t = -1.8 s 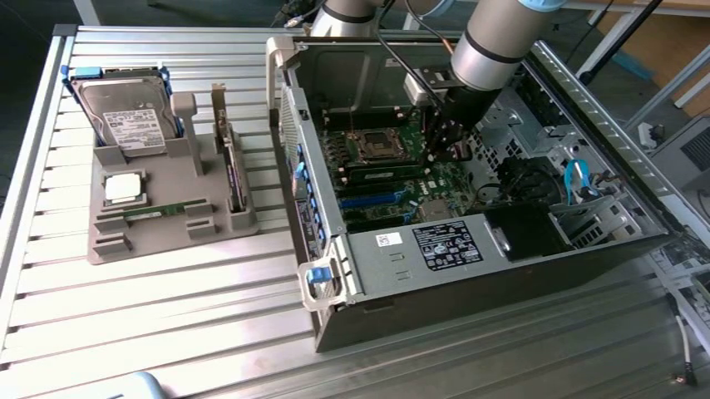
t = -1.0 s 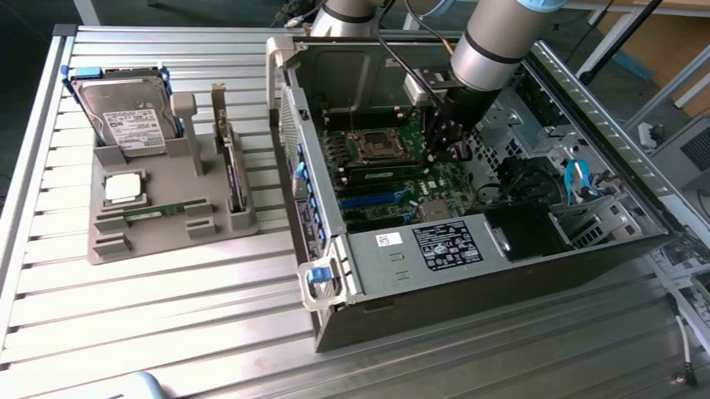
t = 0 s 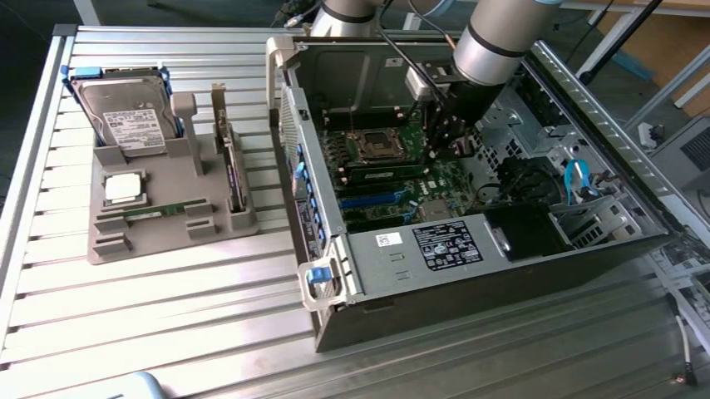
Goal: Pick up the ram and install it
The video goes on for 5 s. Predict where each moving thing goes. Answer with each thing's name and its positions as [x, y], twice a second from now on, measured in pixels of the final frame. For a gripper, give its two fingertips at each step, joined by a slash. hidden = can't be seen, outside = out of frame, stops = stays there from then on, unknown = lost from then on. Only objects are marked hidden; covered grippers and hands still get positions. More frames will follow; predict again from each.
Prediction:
gripper: [426, 160]/[426, 160] [427, 158]/[427, 158] [427, 158]/[427, 158] [427, 158]/[427, 158] [427, 158]/[427, 158] [422, 158]/[422, 158] [414, 159]/[414, 159] [406, 160]/[406, 160] [397, 161]/[397, 161] [389, 161]/[389, 162] [383, 162]/[383, 162]

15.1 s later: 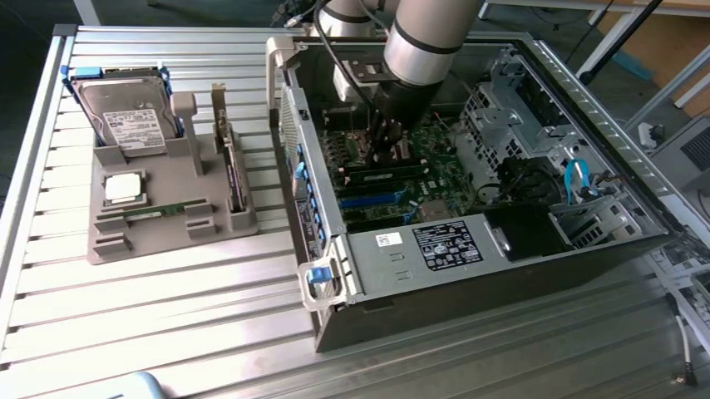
gripper: [372, 165]/[373, 165] [374, 161]/[374, 162] [376, 158]/[376, 158] [378, 154]/[378, 154] [380, 149]/[380, 149] [382, 145]/[382, 145] [384, 140]/[384, 140] [386, 135]/[386, 135] [388, 130]/[388, 131] [390, 126]/[390, 126] [390, 124]/[391, 124]

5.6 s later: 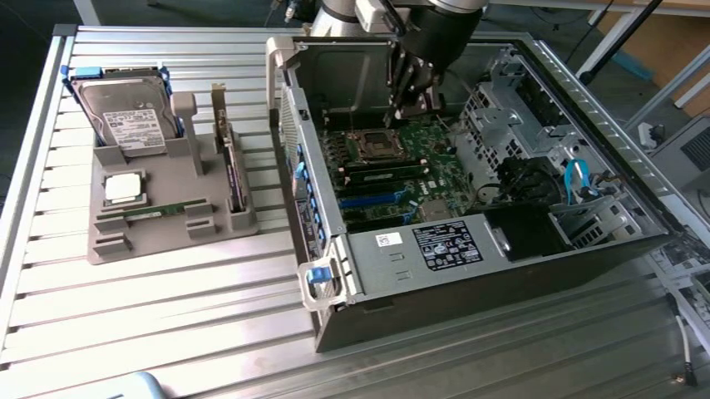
gripper: [392, 124]/[392, 124] [400, 123]/[400, 124] [408, 123]/[408, 123] [413, 123]/[413, 123] [414, 122]/[414, 122] [416, 117]/[416, 118] [419, 110]/[419, 110] stops

